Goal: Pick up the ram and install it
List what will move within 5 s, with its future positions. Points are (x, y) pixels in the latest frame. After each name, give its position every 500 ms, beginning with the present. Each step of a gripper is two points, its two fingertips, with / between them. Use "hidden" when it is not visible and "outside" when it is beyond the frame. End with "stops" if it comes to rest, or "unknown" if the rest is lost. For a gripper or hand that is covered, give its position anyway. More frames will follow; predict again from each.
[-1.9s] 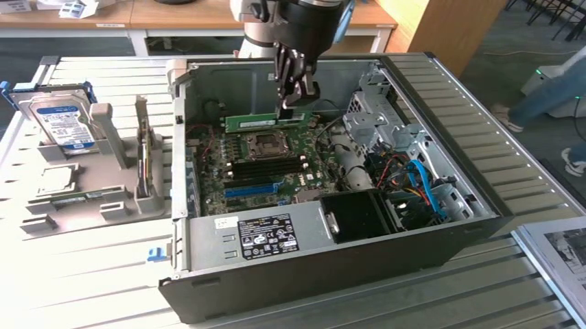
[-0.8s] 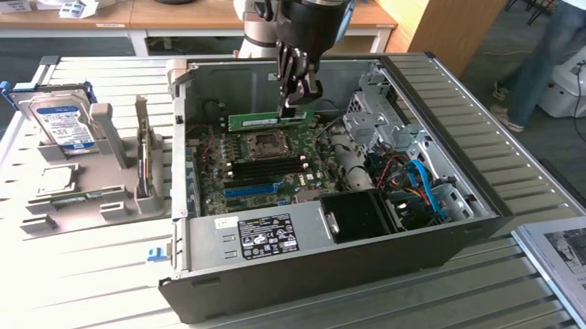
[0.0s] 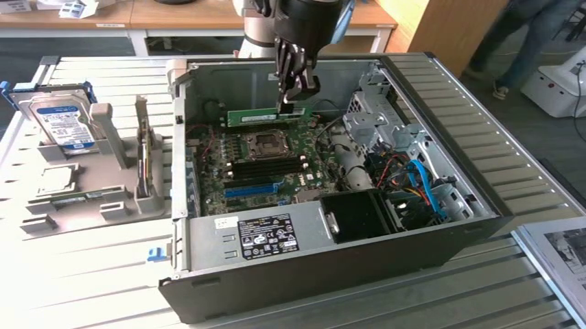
green RAM stick: (269, 115) (269, 115) (269, 114) (268, 114) (268, 115) (268, 119) (268, 123) (268, 126) (268, 129) (268, 132) (268, 134)
black robot gripper: (287, 113)/(286, 110) (286, 113)/(285, 109) (286, 112)/(285, 109) (286, 112)/(285, 108) (285, 113)/(284, 109) (285, 117)/(284, 113) (285, 121)/(284, 117) (285, 124)/(284, 121) (284, 128)/(283, 124) (284, 130)/(283, 127) (283, 133)/(282, 129)

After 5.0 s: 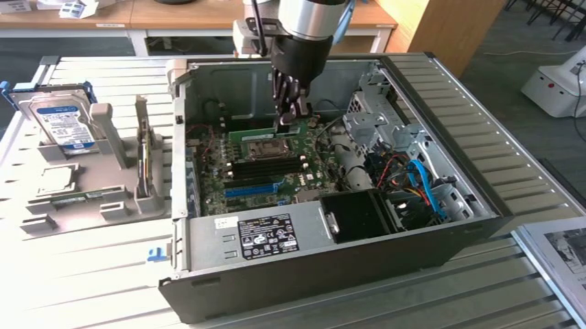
green RAM stick: (268, 134) (268, 137) (268, 139) (268, 141) (268, 143) (268, 145) (268, 147) (268, 149) stops
black robot gripper: (283, 133)/(282, 129) (282, 135)/(281, 132) (282, 138)/(281, 134) (282, 140)/(281, 136) (282, 142)/(281, 138) (282, 144)/(281, 140) (282, 145)/(281, 142) (282, 147)/(281, 143) stops

